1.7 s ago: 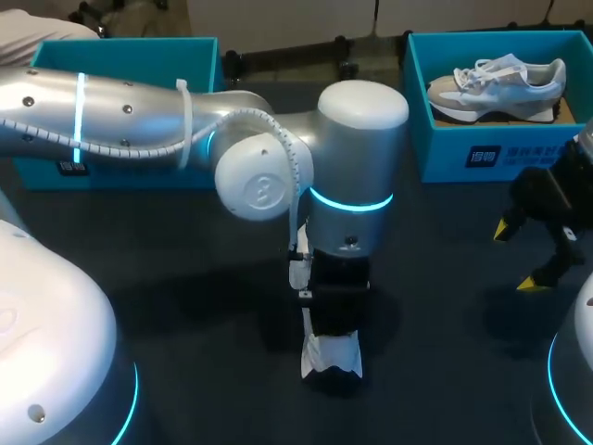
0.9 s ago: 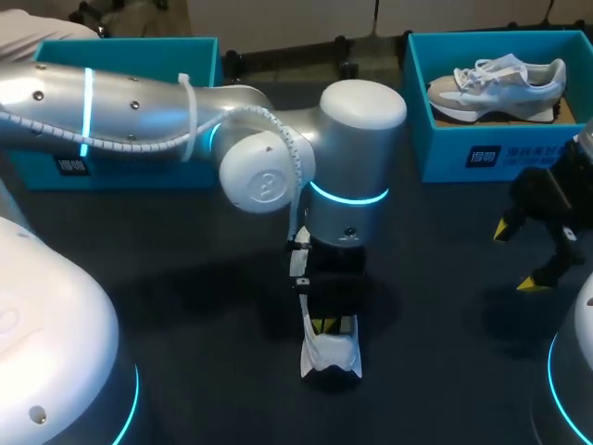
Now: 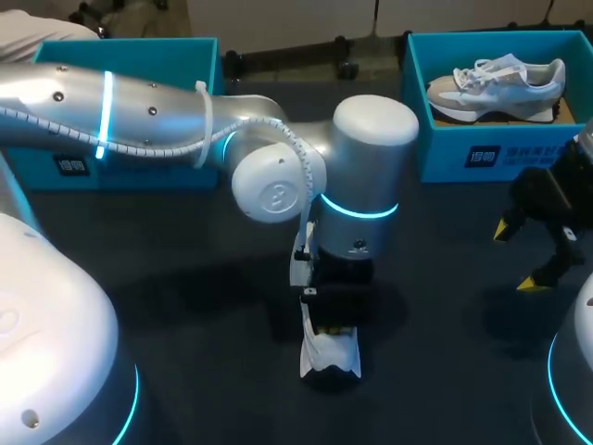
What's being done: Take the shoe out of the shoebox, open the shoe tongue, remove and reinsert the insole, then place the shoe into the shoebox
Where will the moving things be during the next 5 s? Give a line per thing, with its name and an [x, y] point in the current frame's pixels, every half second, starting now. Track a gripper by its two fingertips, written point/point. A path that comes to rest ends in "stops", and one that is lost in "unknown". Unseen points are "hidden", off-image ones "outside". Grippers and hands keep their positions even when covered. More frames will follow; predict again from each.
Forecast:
robot's left gripper: [325, 336]/[324, 336] [325, 322]/[324, 322] [326, 314]/[325, 314] [319, 339]/[318, 339] [334, 343]/[333, 343] [335, 359]/[334, 359] [331, 349]/[331, 349] [320, 335]/[319, 335] [327, 331]/[326, 331] [323, 316]/[322, 316] [346, 310]/[313, 312]

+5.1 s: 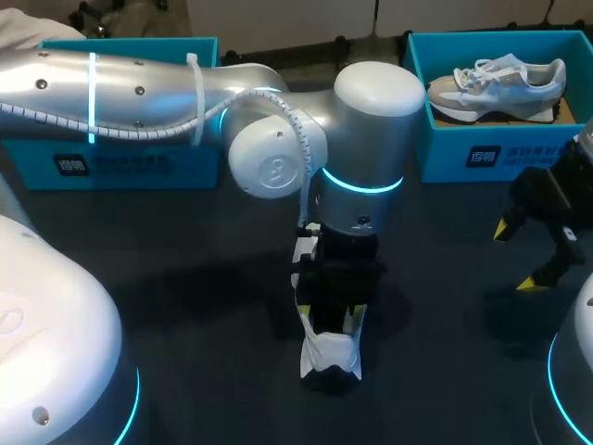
robot's left gripper: [348, 311]/[309, 313] [349, 301]/[298, 304] [352, 294]/[301, 297] [351, 286]/[299, 290] [352, 273]/[300, 278] [351, 266]/[295, 271] [346, 275]/[292, 278] [333, 295]/[322, 296] [340, 314]/[339, 314] [340, 341]/[339, 341] [339, 360]/[338, 360]

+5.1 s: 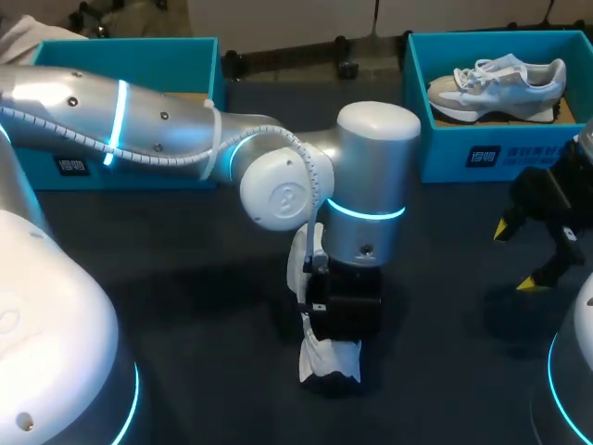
robot's left gripper: [337, 362]/[336, 362] [331, 355]/[330, 355] [327, 363]/[326, 363] [330, 344]/[330, 344] [332, 355]/[331, 355] [334, 351]/[333, 351] [339, 347]/[338, 347] [338, 330]/[337, 330] [338, 320]/[327, 321] [355, 321]/[306, 324] [357, 302]/[306, 306]

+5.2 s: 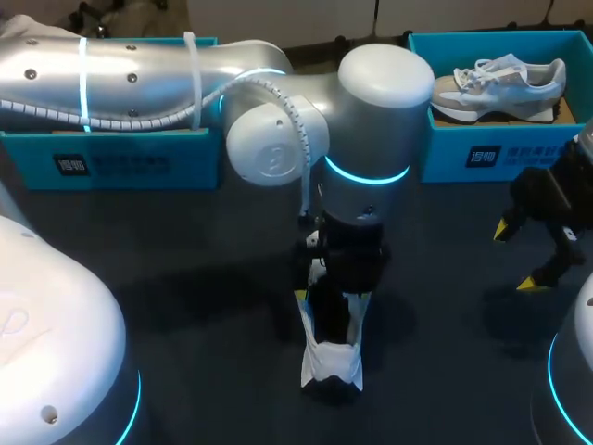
robot's left gripper: [357, 292]/[305, 297] [351, 260]/[300, 267] [344, 218]/[294, 224] [330, 224]/[317, 224] [336, 246]/[325, 246] [338, 278]/[328, 278] [346, 267]/[335, 267] [335, 294]/[324, 294] [340, 299]/[329, 299] [343, 306]/[331, 307] [338, 288]/[294, 298]

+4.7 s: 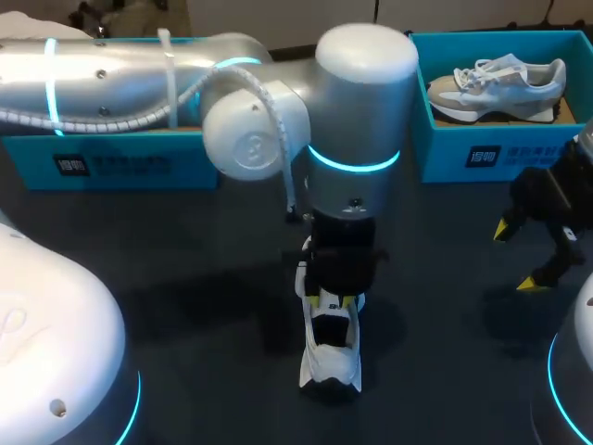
white sneaker: [330, 312] [330, 312] [330, 312] [330, 312] [330, 312] [330, 312] [330, 312] [330, 312] [330, 312] [330, 312] [322, 278]
robot's left gripper: [338, 303]/[318, 304] [339, 280]/[287, 299] [339, 295]/[296, 324] [330, 297]/[301, 333] [340, 329]/[326, 381] [332, 344]/[326, 397] [328, 357]/[325, 412] [331, 345]/[330, 398] [330, 360]/[330, 398] [329, 374]/[329, 390] [323, 343]/[322, 357]

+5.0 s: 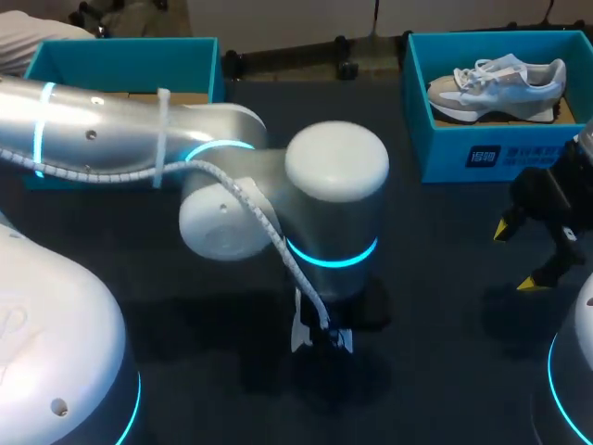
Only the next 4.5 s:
white sneaker: [322, 278] [310, 222] [298, 195] [253, 125] [169, 66] [141, 56] [96, 33] [85, 26] stops
robot's left gripper: [323, 343]/[322, 357] [310, 282]/[308, 294] [294, 253]/[293, 264] [253, 177]/[252, 188] [164, 109]/[162, 119] [125, 100]/[123, 110] [86, 72]/[85, 82] [50, 45]/[47, 54] [53, 43]/[48, 50] [29, 40]/[18, 45]

